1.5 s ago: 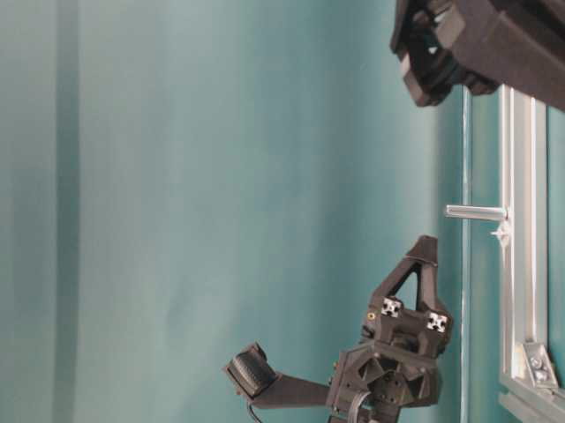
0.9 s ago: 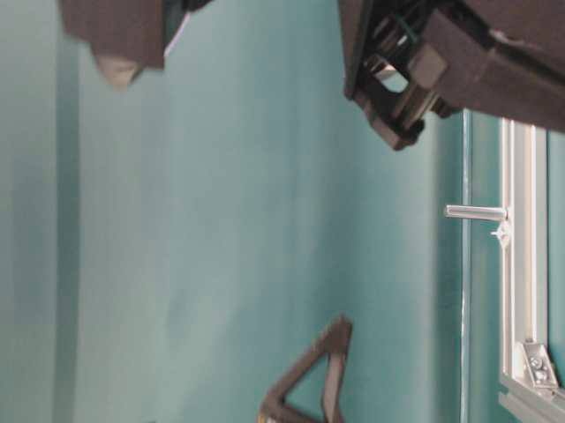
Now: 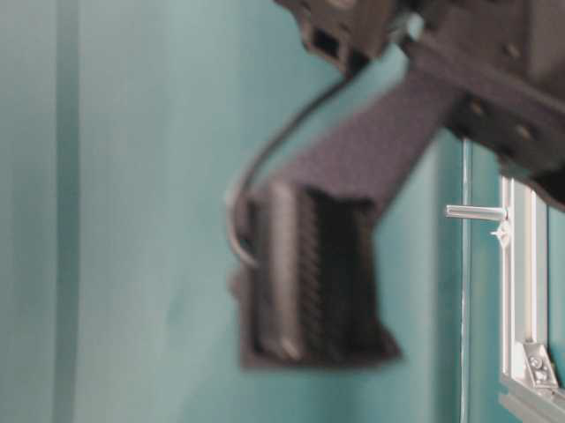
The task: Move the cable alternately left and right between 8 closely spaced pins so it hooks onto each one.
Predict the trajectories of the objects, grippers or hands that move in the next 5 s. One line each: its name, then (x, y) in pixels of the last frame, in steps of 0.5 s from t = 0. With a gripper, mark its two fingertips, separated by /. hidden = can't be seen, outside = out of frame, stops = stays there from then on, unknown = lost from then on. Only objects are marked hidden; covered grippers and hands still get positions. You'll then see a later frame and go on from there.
robot's right gripper: outside outside outside outside outside outside outside outside outside outside (547, 70)/(550, 44)

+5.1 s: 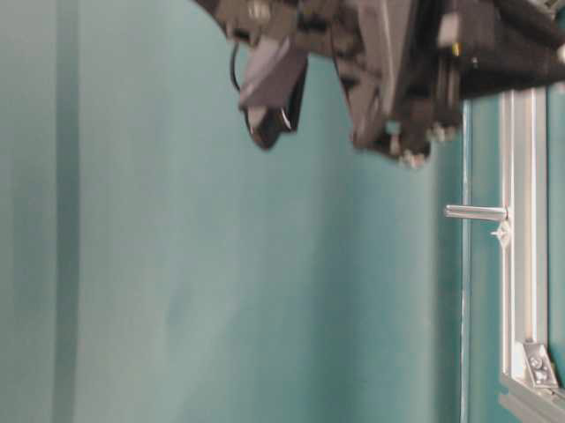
robot's right gripper: (549, 93)/(553, 67) (552, 182)/(558, 155) outside outside outside outside outside outside outside outside outside

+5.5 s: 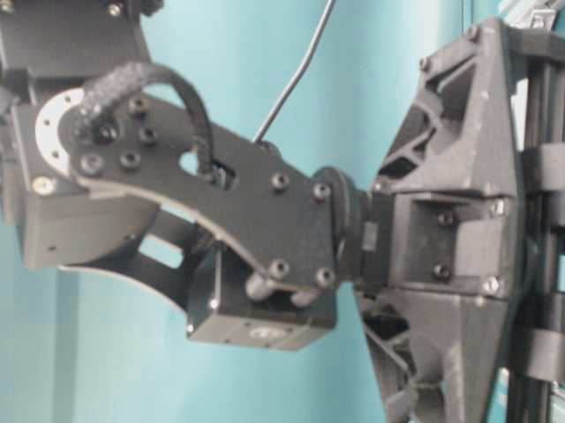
robot's right gripper: outside outside outside (557, 313)/(560, 283) (534, 391)/(541, 363) outside outside outside outside outside outside

